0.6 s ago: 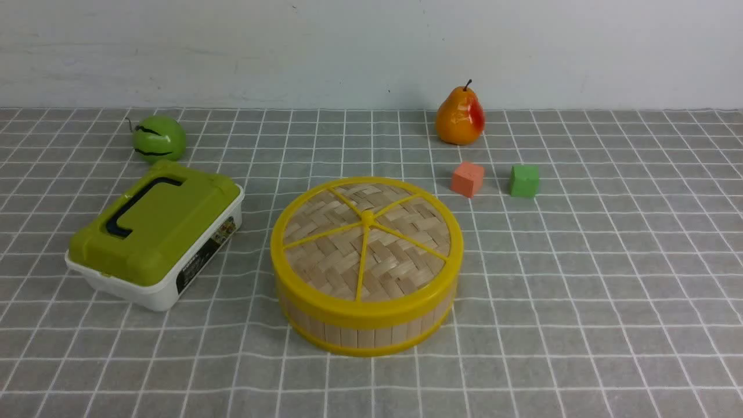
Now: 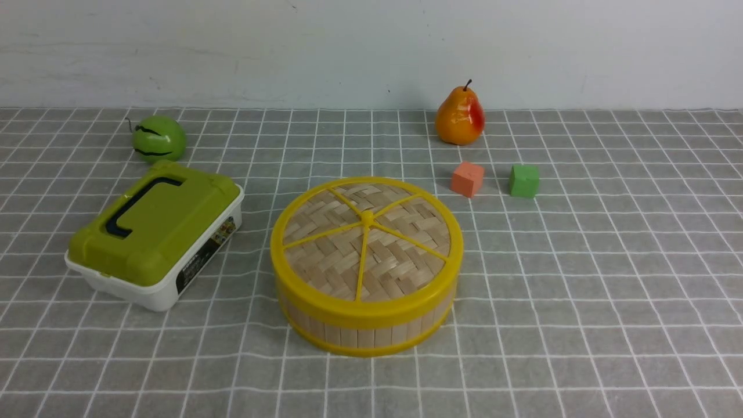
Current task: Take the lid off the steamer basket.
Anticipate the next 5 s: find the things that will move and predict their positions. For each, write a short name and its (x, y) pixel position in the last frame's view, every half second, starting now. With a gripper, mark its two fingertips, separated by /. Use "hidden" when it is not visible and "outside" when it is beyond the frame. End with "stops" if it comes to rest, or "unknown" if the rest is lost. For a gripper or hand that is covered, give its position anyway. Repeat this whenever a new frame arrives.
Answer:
robot's right gripper: outside outside outside outside outside outside (741, 161)/outside (520, 136)/(522, 134) (375, 196)/(390, 186) (355, 221)/(384, 205) (360, 217)/(368, 213)

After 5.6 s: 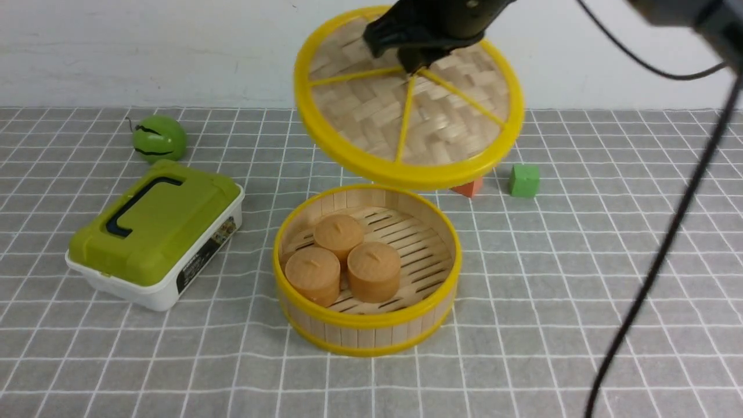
yellow-rimmed woven steamer lid: (409, 98) (627, 235) (582, 276) (578, 288) stops
robot's right gripper: (409, 59)/(418, 55) (618, 195)/(628, 192) (578, 254)/(586, 251) (590, 222)/(643, 209) outside outside outside outside outside stops

